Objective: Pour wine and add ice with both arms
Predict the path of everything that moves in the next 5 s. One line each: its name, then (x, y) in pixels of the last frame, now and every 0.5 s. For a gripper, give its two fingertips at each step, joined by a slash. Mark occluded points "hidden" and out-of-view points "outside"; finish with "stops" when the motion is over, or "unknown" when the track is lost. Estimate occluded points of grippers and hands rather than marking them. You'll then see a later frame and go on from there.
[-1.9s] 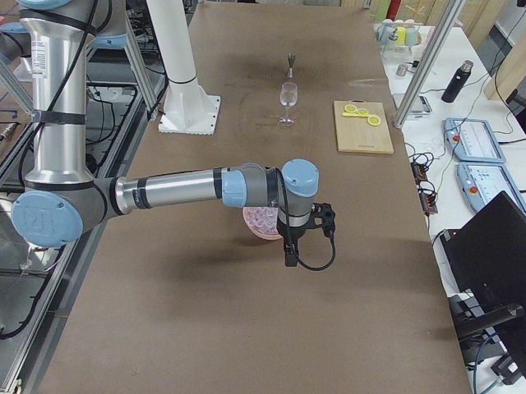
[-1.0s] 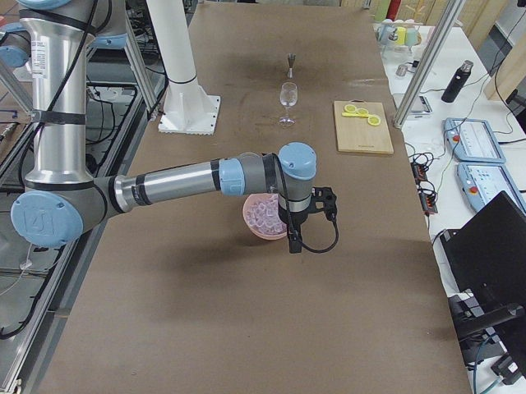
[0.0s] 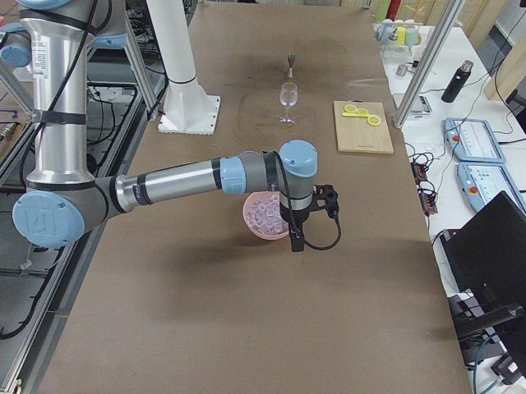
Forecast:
robot's left gripper: outside outside (320, 8)/(313, 14) (310, 24)/(304, 28) (306, 32)/(299, 39) (297, 39)/(291, 49) (292, 47)/(288, 54) (292, 49)/(288, 56) (292, 50)/(289, 57) (292, 53)/(289, 60) (293, 54)/(290, 62)

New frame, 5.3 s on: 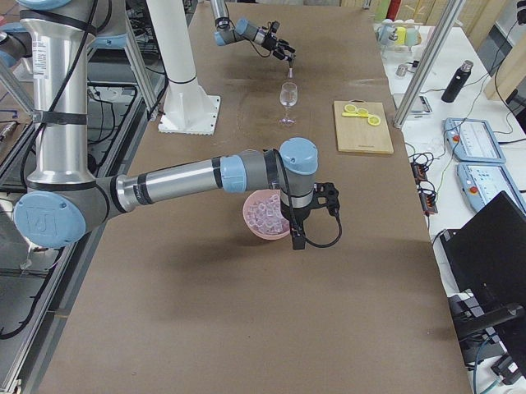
robot's left gripper: (293, 55)/(290, 63) (293, 57)/(290, 65) (293, 61)/(290, 69) (294, 64)/(291, 72) (293, 65)/(290, 73) (293, 66)/(290, 74) (292, 67)/(290, 75) (293, 70)/(292, 74) stops

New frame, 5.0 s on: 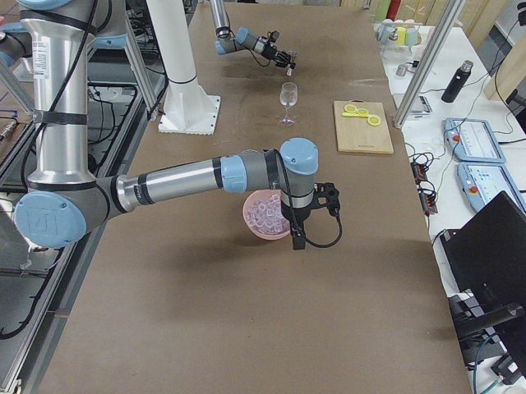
robot's left gripper: (293, 69)/(293, 71) (293, 66)/(291, 68) (288, 70)/(286, 72) (283, 75)/(281, 77) (280, 77)/(277, 79) (283, 78)/(280, 80) (291, 81)/(287, 82) (293, 78)/(289, 79) (291, 76)/(287, 77) (292, 79)/(288, 80) (293, 80)/(289, 82)

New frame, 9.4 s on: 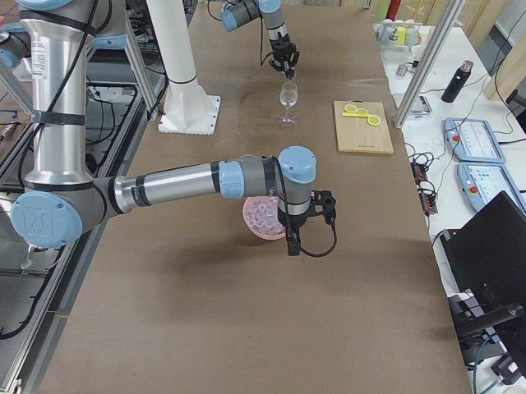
steel jigger: (289, 71) (289, 71) (289, 71) (289, 71) (290, 71) (289, 70) (289, 70) (289, 71) (290, 71) (293, 66) (296, 61)
robot's left gripper: (290, 78)/(286, 79) (290, 76)/(286, 78) (289, 75)/(285, 77) (289, 74)/(285, 76) (290, 74)/(286, 76) (289, 72)/(285, 74) (289, 71)/(285, 73) (289, 72)/(285, 74) (290, 75)/(286, 77) (291, 70)/(286, 72) (296, 67)/(292, 69)

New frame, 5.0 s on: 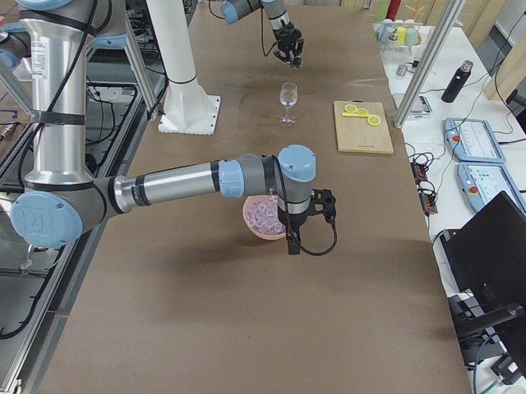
steel jigger: (296, 62) (296, 59) (295, 56) (295, 55) (293, 60) (292, 64) (288, 71) (287, 70) (287, 68) stops
robot's left gripper: (296, 67)/(292, 70) (298, 65)/(294, 67) (295, 62)/(292, 64) (298, 62)/(296, 63) (303, 61)/(301, 63) (294, 69)/(292, 71) (290, 75)/(288, 77) (289, 79)/(287, 81) (288, 77)/(286, 78) (289, 72)/(287, 73) (294, 68)/(292, 70)

